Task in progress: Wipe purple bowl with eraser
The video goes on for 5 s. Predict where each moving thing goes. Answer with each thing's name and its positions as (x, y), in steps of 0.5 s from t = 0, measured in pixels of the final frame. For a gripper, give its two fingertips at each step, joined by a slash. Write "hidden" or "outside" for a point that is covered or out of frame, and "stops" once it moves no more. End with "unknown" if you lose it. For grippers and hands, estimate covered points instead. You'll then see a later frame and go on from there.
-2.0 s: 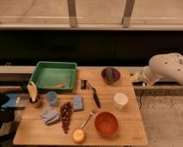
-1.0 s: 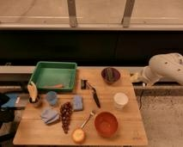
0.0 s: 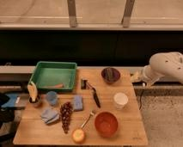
robot's right gripper: (132, 82)/(149, 86) (130, 80)/(146, 84) (117, 77)/(133, 79) (108, 76)/(123, 76) (106, 78)/(121, 77) (103, 77)/(117, 76) (105, 73)/(119, 74) (107, 76)/(120, 76) (105, 76)/(118, 77) (104, 77)/(116, 79) (104, 77)/(116, 79)

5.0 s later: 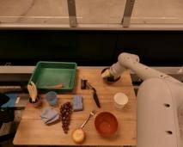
dark eraser: (110, 74) (110, 74) (110, 74) (110, 74) (110, 74) (110, 73) (111, 71) (114, 71) (114, 71) (112, 70) (110, 70)
robot's right gripper: (104, 77)/(116, 79) (105, 75)/(117, 77) (107, 75)/(119, 77) (105, 76)/(117, 78) (106, 78)/(115, 79) (111, 77)/(112, 77) (113, 74)/(114, 75) (115, 75)/(116, 75) (119, 73)/(120, 73) (113, 71)/(114, 71) (111, 73)/(112, 73)

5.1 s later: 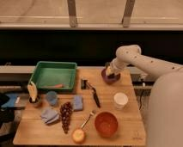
dark eraser: (110, 70) (110, 69) (110, 67) (109, 70) (113, 72) (116, 68) (108, 66) (108, 70) (121, 70) (118, 66) (110, 67)
robot's right gripper: (112, 74)/(113, 74) (120, 74)/(121, 74) (116, 71)/(117, 71) (110, 74)/(111, 74) (116, 77)/(117, 77) (120, 72)/(121, 72) (110, 69)/(111, 69) (110, 73)/(111, 73) (123, 74)/(124, 74) (121, 70)/(122, 70) (111, 70)/(112, 70)

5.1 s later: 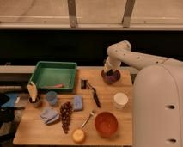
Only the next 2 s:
dark eraser: (108, 68) (118, 72) (122, 70) (114, 68) (108, 67)
robot's right gripper: (111, 71)/(112, 71) (120, 75)/(121, 75) (126, 74)/(128, 74) (116, 70)/(117, 70) (109, 72)/(110, 72)

